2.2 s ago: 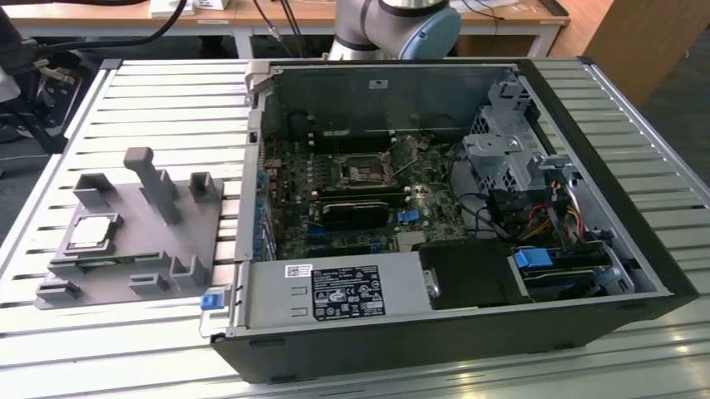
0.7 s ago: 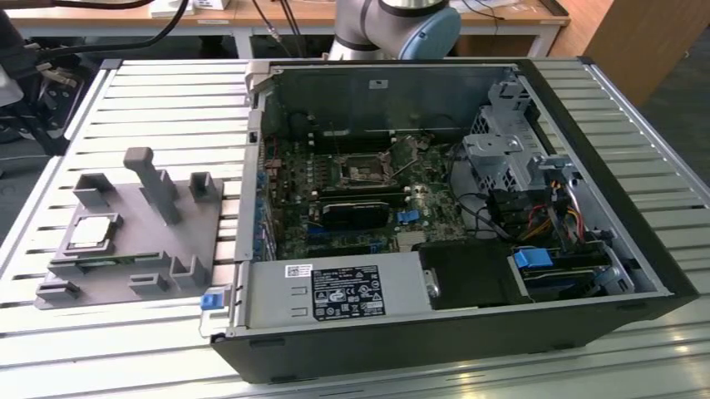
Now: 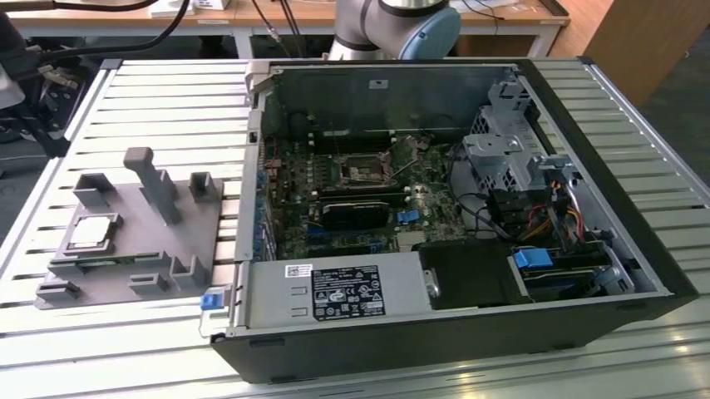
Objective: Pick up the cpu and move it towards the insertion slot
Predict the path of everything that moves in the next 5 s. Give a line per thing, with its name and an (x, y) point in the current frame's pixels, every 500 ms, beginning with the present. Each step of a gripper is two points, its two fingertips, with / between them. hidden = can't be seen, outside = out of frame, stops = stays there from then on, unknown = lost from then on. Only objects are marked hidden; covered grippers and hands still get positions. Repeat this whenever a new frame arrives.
gripper: (59, 150)/(59, 150) (60, 151)/(59, 151) (60, 153)/(60, 153) (59, 155)/(59, 155) (57, 156)/(57, 156) (57, 158)/(57, 158) (59, 161)/(59, 161) (61, 163)/(60, 163) (62, 165)/(62, 165) (66, 166)/(60, 166) (77, 168)/(52, 169)

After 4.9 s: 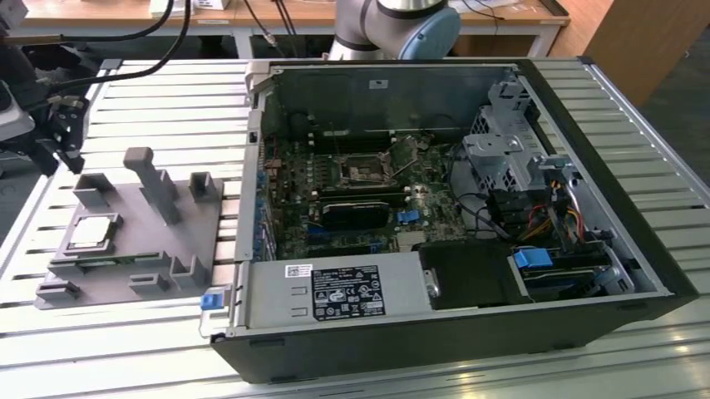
gripper: (75, 168)/(54, 169) (84, 170)/(49, 172) (90, 173)/(47, 176) (90, 176)/(48, 179) (91, 179)/(49, 181) (92, 181)/(50, 184) (93, 183)/(52, 186) (95, 185)/(53, 188) (95, 188)/(55, 190) stops

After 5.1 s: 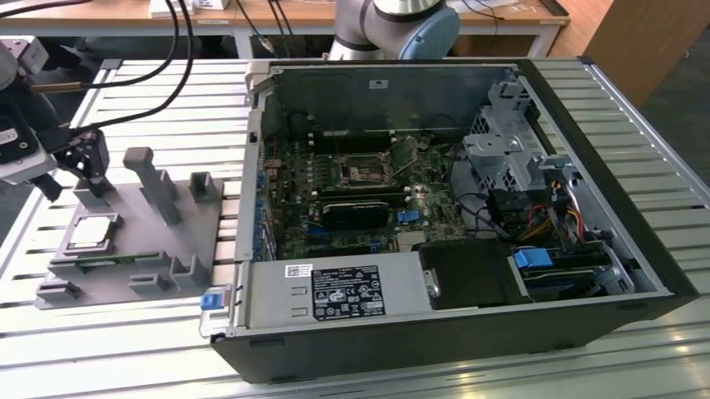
gripper: (98, 192)/(57, 194) (99, 194)/(59, 196) (100, 195)/(60, 198) (101, 196)/(61, 199) (102, 199)/(63, 202) (103, 203)/(64, 205) (102, 206)/(63, 209) (101, 209)/(62, 212) (101, 212)/(62, 215) stops

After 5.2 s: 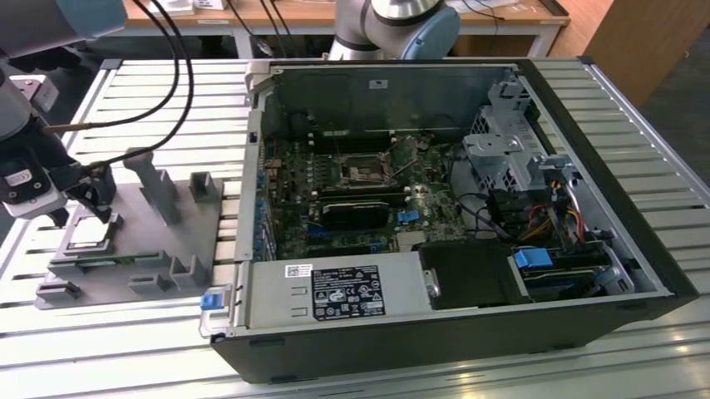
gripper: (104, 218)/(65, 220) (108, 219)/(64, 222) (109, 220)/(65, 224) (110, 222)/(67, 225) (114, 224)/(66, 228) (115, 227)/(68, 230) (116, 229)/(69, 233) (113, 231)/(69, 234) stops

